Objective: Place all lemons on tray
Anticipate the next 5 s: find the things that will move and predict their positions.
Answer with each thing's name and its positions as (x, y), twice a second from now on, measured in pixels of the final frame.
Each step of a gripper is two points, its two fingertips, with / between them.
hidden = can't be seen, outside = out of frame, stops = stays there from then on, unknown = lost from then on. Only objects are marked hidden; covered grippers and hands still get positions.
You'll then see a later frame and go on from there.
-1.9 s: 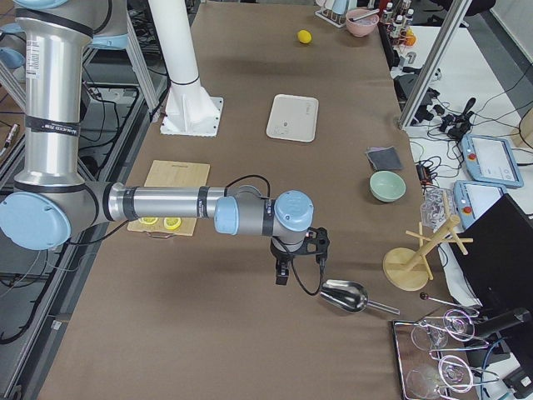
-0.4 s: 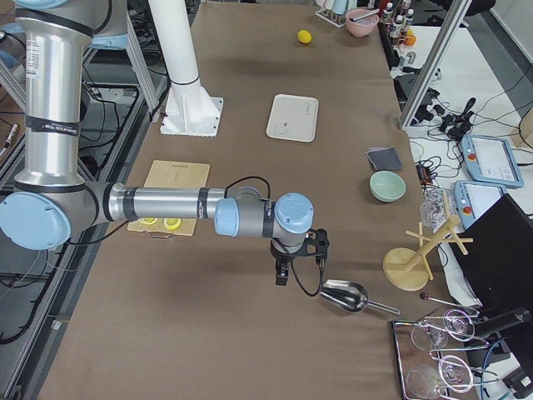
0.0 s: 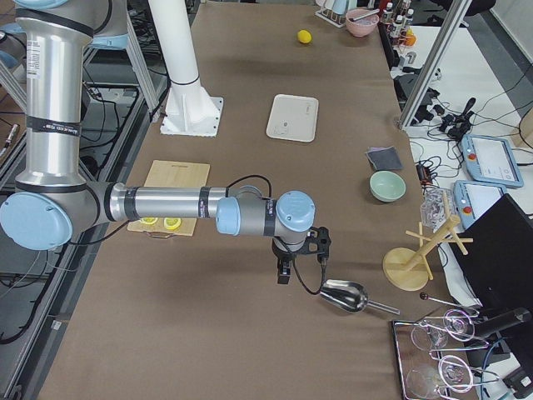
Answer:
yellow lemon: (305, 37) (305, 37) (305, 37) (305, 37) (305, 37) (305, 37) (305, 37) (305, 36) (307, 34) (310, 39) (314, 49)
left gripper: (282, 283)/(283, 276) (294, 274)/(294, 266) (305, 264)/(306, 256) (308, 260)/(308, 252) (308, 258)/(308, 251) (307, 257)/(307, 250) (307, 257)/(307, 250) (307, 256)/(307, 249) (310, 252)/(310, 244) (310, 243)/(309, 233) (308, 230)/(307, 219)
right gripper: outside outside outside outside outside (302, 28)/(308, 25) (301, 34)/(307, 30) (301, 40)/(307, 35) (303, 37)/(308, 32) (307, 42)/(311, 37) (312, 52)/(314, 46)

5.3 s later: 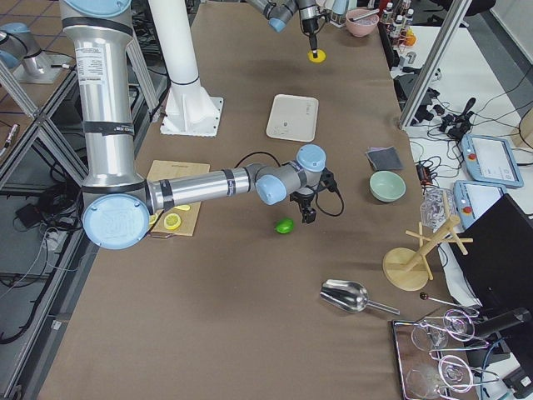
yellow lemon: (316, 56) (313, 69) (309, 77) (305, 84) (302, 91) (296, 98) (295, 102) (294, 105) stops
green lemon: (284, 226) (284, 226) (288, 213) (293, 197) (297, 182) (299, 145) (296, 133) (292, 121) (290, 112) stops
left gripper: (307, 223)/(306, 210) (302, 230)/(301, 217) (303, 219)/(301, 206) (305, 204)/(302, 192) (307, 190)/(304, 178) (307, 153)/(304, 143) (303, 140)/(301, 130) (298, 127)/(297, 118) (295, 118)/(295, 109) (295, 120)/(296, 111) (296, 122)/(296, 112)
right gripper: (316, 58)/(316, 52) (312, 71)/(313, 65) (308, 79)/(309, 72) (304, 86)/(305, 79) (300, 93)/(301, 86) (295, 99)/(296, 92) (302, 89)/(302, 83) (310, 80)/(309, 73) (316, 72)/(315, 66) outside outside

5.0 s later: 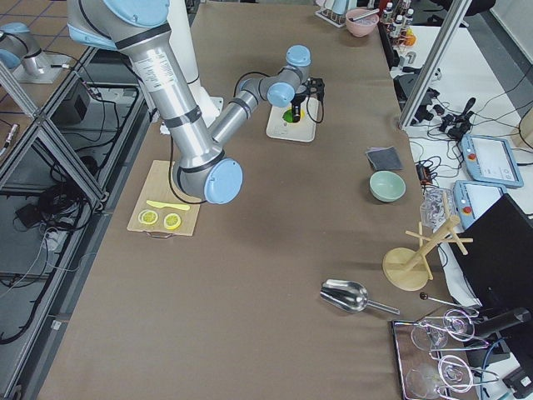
green lemon: (291, 116) (287, 121) (284, 125) stops
left gripper: (296, 123)/(297, 112) (293, 128)/(294, 117) (290, 133)/(291, 122) (300, 128)/(300, 117) (314, 136)/(314, 125) (325, 193)/(324, 182) (313, 249)/(312, 238) (296, 266)/(296, 256) (287, 265)/(288, 256) (279, 263)/(280, 256) (276, 265)/(277, 257)

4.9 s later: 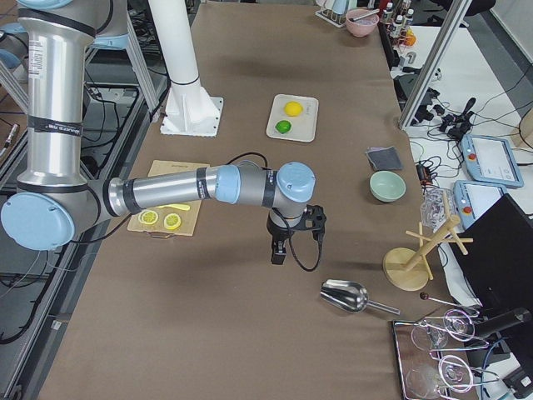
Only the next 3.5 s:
left gripper: (277, 264)/(277, 257) (275, 268)/(275, 260) (273, 270)/(274, 263) (271, 272)/(272, 265) (269, 274)/(271, 266) stops

